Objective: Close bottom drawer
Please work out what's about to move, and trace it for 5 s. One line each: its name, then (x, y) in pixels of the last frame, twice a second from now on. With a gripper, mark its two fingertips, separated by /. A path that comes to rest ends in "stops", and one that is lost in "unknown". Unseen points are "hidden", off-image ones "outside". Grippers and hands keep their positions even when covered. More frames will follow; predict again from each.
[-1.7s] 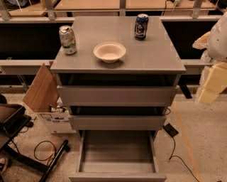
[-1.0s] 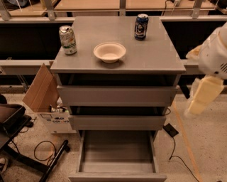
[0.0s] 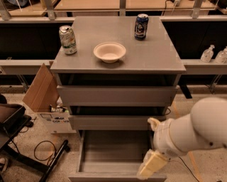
robot gripper with yellow fingers: (142, 178)/(139, 175) (139, 181)/(136, 180) (136, 181)/(133, 181) (130, 181)/(127, 181) (126, 181)/(124, 181) (126, 181)/(123, 181) (126, 181)/(123, 181) (124, 181)/(122, 181) (124, 181)/(121, 181) (123, 181)/(121, 181) (121, 181)/(119, 181)

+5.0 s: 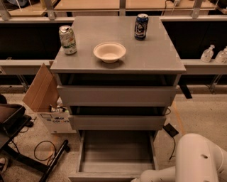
grey empty drawer: (117, 156) (117, 153) (117, 152) (117, 151) (117, 147) (117, 144) (116, 138) (116, 137) stops
robot gripper with yellow fingers: (121, 181)/(119, 181) (118, 181)/(117, 181) (117, 181)/(116, 181) (117, 181)/(116, 180) (117, 180)/(116, 177) (120, 168)/(119, 166) (122, 157)/(121, 155) (124, 149)/(123, 147) (125, 147)/(124, 145) stops

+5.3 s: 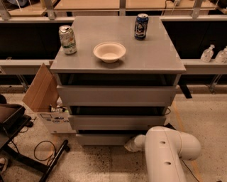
robot gripper with yellow fingers: (125, 147)/(124, 145) (125, 147)/(125, 145) (126, 146)/(126, 143) (126, 144)/(126, 142) (127, 145)/(128, 143) (130, 143)/(131, 140) (134, 132)/(136, 129) (136, 134)/(137, 132) (140, 141)/(142, 138) (144, 148)/(146, 145) (157, 151)/(158, 147)

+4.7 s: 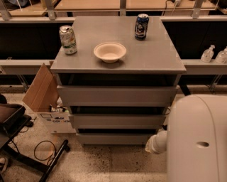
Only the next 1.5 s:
robot gripper with yellow fingers: (146, 150)/(147, 147) (163, 151)/(164, 147) outside outside

